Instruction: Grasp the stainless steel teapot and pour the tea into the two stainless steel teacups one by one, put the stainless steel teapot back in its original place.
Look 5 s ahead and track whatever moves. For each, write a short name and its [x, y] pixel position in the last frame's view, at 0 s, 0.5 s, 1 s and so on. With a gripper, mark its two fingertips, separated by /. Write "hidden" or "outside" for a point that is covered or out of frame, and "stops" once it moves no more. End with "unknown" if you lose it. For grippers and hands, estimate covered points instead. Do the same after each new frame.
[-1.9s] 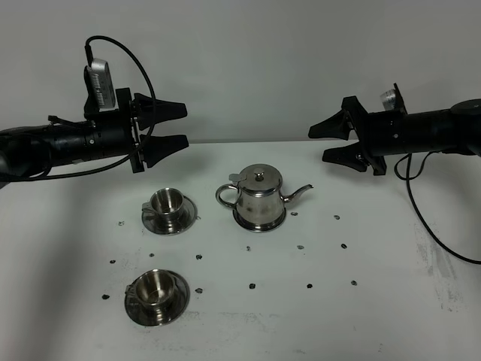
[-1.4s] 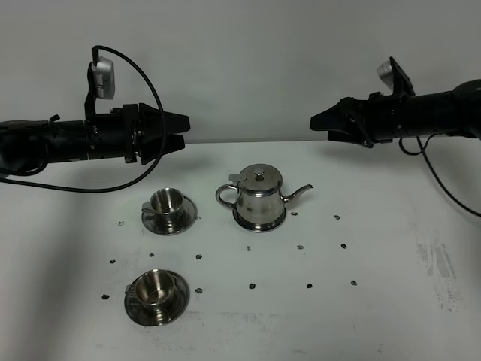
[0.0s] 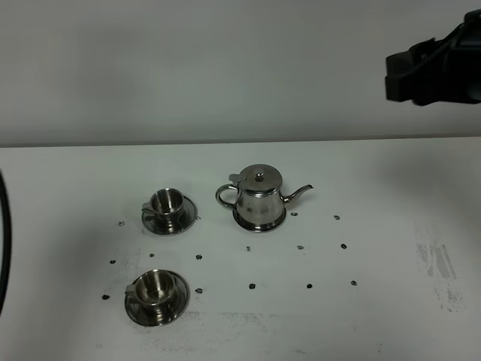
right gripper: [388, 63]/[402, 81] [301, 107]/[322, 133] [263, 128]/[286, 160] [260, 139]/[283, 172] [254, 156]/[275, 186] [254, 163]/[274, 193] [255, 168]/[274, 197] [248, 174]/[264, 199] [213, 161]/[224, 177] [184, 138]/[197, 154] [176, 160]/[194, 180]

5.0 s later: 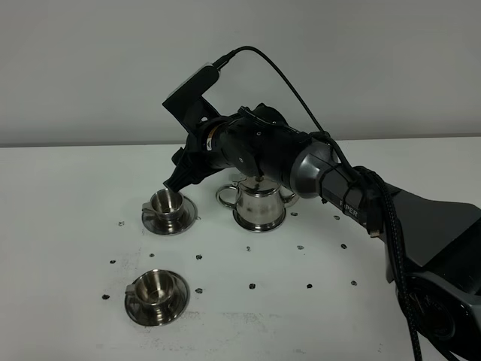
stainless steel teapot: [260, 197] [260, 197] [260, 197] [271, 201] [277, 203] [277, 203] [277, 203] [277, 203] [277, 203] [277, 203] hidden
round steel teapot saucer: [259, 212] [259, 212] [259, 212] [270, 216] [276, 218] [276, 218] [276, 218] [276, 218] hidden hidden hidden
right gripper: [174, 159]/[192, 179] [196, 176]/[213, 195] [198, 185]/[219, 204] [204, 198]/[224, 218] [218, 214]/[235, 232] [201, 182]/[220, 201] [202, 185]/[220, 209] [194, 222]/[210, 251] [193, 232]/[205, 260] [218, 223]/[230, 252] [236, 226]/[250, 253]

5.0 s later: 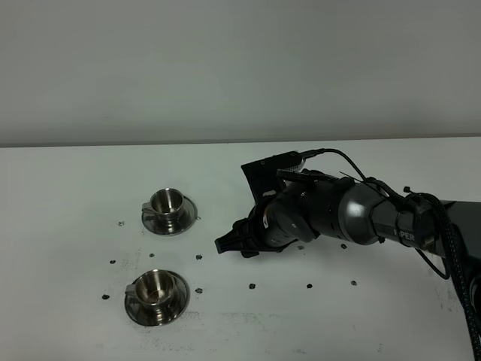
stainless steel teapot: hidden [280, 205] hidden [280, 205] [280, 205] [280, 205] [280, 205] [280, 205] [279, 202] [278, 197] [273, 190]
right gripper: [236, 226]/[250, 253] [244, 237]/[259, 264] [242, 210]/[259, 236] [267, 180]/[283, 197] [269, 194]/[283, 208] [270, 200]/[283, 214] [272, 205]/[285, 218] [275, 210]/[288, 221] [280, 211]/[291, 221] [288, 210]/[296, 213] [285, 202]/[292, 203]

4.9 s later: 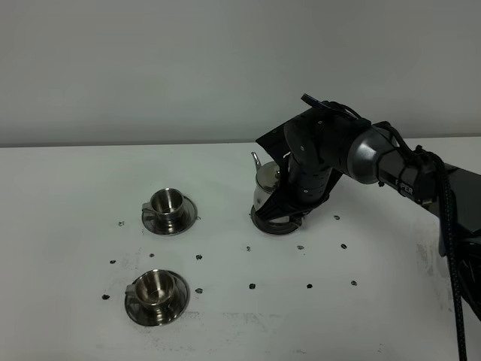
stainless steel teapot: [277, 193] [253, 171] [230, 192] [207, 248] [189, 262] [207, 281] [209, 277] [215, 276] [220, 276] stops
right gripper: [288, 205]/[295, 207] [267, 184]/[275, 184] [249, 202]/[255, 199] [232, 250]/[235, 244] [214, 259]/[217, 253] [229, 275]/[232, 269] [231, 271]/[234, 265] [236, 270]/[238, 264] [240, 269]/[243, 263] stops

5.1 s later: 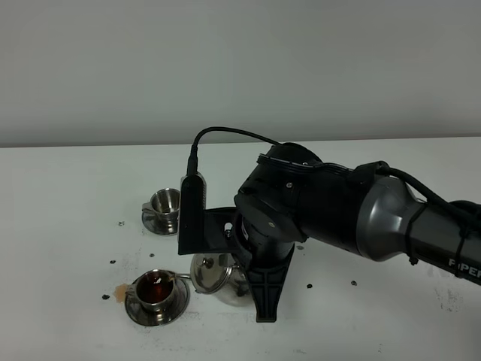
stainless steel teapot: [222, 275] [219, 275] [215, 275] [212, 275] [211, 273] [210, 270] [212, 265] [225, 262] [239, 258] [241, 270] [241, 271]
right gripper: [243, 269]/[245, 262] [239, 267]/[241, 261] [235, 266]/[237, 260] [232, 265]/[234, 259] [231, 265]/[234, 259] [232, 264]/[234, 258] [236, 263]/[239, 257] [252, 267]/[256, 261] [268, 276]/[272, 270] [268, 288]/[272, 282] [266, 290]/[271, 284]

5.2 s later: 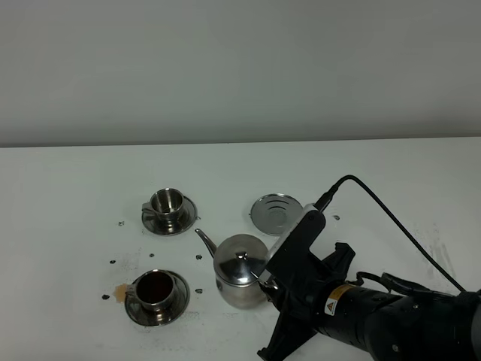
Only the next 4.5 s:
stainless steel teapot: [241, 271] [238, 271] [235, 277] [232, 282] [214, 263] [203, 223] [202, 197] [209, 194] [211, 189] [214, 185]
right gripper: [266, 290]/[271, 284] [262, 291]/[266, 285] [257, 296]/[262, 290] [254, 301]/[258, 295] [238, 281]/[243, 275] [227, 236]/[231, 230] [224, 207]/[228, 201] [230, 200]/[234, 194] [233, 195]/[237, 189] [236, 190]/[239, 184]

